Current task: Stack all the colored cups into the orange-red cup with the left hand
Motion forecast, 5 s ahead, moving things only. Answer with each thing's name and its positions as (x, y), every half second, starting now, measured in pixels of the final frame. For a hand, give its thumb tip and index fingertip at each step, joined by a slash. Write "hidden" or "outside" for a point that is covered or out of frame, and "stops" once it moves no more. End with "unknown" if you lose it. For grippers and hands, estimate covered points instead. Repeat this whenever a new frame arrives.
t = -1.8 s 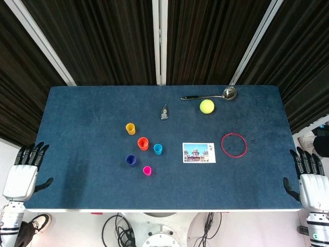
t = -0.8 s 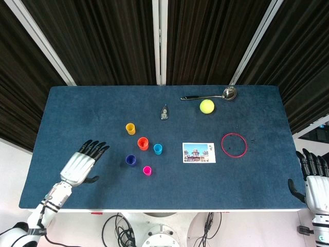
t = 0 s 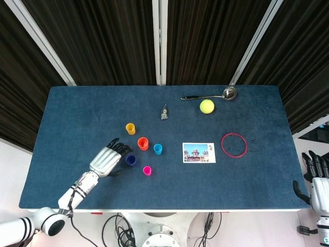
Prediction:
dark blue cup: (131, 161) (131, 161) (131, 161) (132, 152) (142, 142) stops
left robot hand: (121, 171)/(132, 150) (129, 170)/(139, 154) (130, 168)/(137, 156) (132, 159)/(138, 147) (143, 150)/(149, 138) (143, 149)/(149, 136) (143, 148)/(151, 132) (136, 138)/(143, 121) (128, 134)/(136, 116) (129, 134)/(135, 120) (131, 133)/(136, 121)
right robot hand: (295, 182)/(303, 153) (297, 182)/(304, 154) (298, 182)/(306, 154) (299, 182)/(307, 154) (297, 182)/(305, 153) (300, 182)/(309, 154) stops

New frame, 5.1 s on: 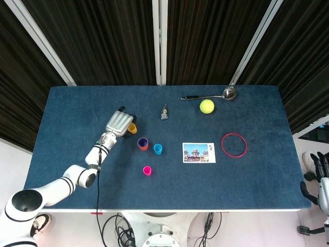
yellow cup: (132, 128) (138, 128) (138, 138) (139, 140) (142, 142) hidden (143, 143) (143, 143) (143, 143) hidden (143, 143)
light blue cup: (158, 149) (158, 149) (158, 149) (158, 149) (158, 149) (158, 149) (158, 149) (158, 149) (160, 149) (153, 142) (144, 140)
left robot hand: (131, 133)/(136, 121) (137, 133)/(141, 121) (137, 144)/(141, 130) (138, 146)/(143, 132) (140, 147)/(148, 128) (151, 155)/(164, 135) (155, 156)/(167, 139) (156, 155)/(167, 142) (158, 154)/(168, 141) (152, 148)/(162, 134) (144, 146)/(152, 132)

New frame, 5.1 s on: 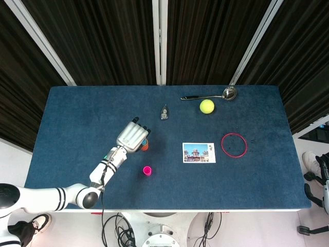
left robot hand: (142, 146)/(150, 132) (143, 148)/(152, 133) (144, 155)/(157, 135) (135, 180)/(150, 161) (144, 179)/(159, 165) (146, 177)/(157, 167) (147, 177)/(157, 167) (149, 177)/(158, 166) (147, 163)/(157, 151) (143, 147)/(152, 133) (143, 147)/(153, 133)

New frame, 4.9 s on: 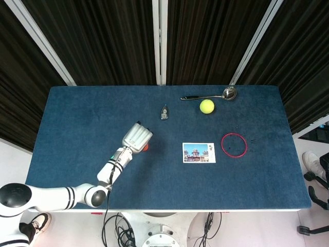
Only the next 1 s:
left robot hand: (143, 147)/(152, 134) (143, 147)/(154, 129) (106, 155)/(111, 127)
right robot hand: (310, 187)/(321, 159) (309, 186)/(320, 159) (304, 184)/(312, 156)

